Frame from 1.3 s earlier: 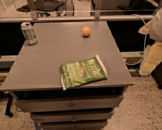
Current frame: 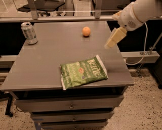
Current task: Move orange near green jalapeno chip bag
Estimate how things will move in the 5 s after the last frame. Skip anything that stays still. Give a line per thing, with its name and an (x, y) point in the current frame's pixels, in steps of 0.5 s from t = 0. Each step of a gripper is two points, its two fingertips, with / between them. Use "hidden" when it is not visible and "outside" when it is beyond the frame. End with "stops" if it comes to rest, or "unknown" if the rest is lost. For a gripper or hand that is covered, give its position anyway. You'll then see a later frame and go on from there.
orange: (86, 31) (86, 31) (86, 31) (86, 31) (86, 31) (86, 31) (85, 30) (86, 31) (88, 38) (91, 44) (93, 49)
robot gripper: (113, 17)/(106, 47) (105, 15)/(96, 41) (100, 17)/(89, 38) (95, 19)/(85, 37) (91, 21)/(82, 37) (89, 23)/(82, 35) (86, 25)/(82, 33) (85, 28)/(83, 33) (88, 35)/(86, 41) (90, 41)/(89, 48) (92, 45)/(91, 53)

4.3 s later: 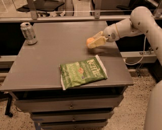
orange: (91, 43) (92, 48) (92, 53) (89, 53) (87, 49) (88, 51) stops
robot gripper: (90, 40)/(89, 46) (91, 44)/(90, 51) (91, 48)/(91, 57) (88, 48)/(88, 57) (86, 44)/(86, 53) (86, 46)/(87, 55) (86, 47)/(86, 56) (86, 47)/(86, 56) (86, 47)/(86, 56) (87, 45)/(87, 58) (89, 41)/(91, 62)

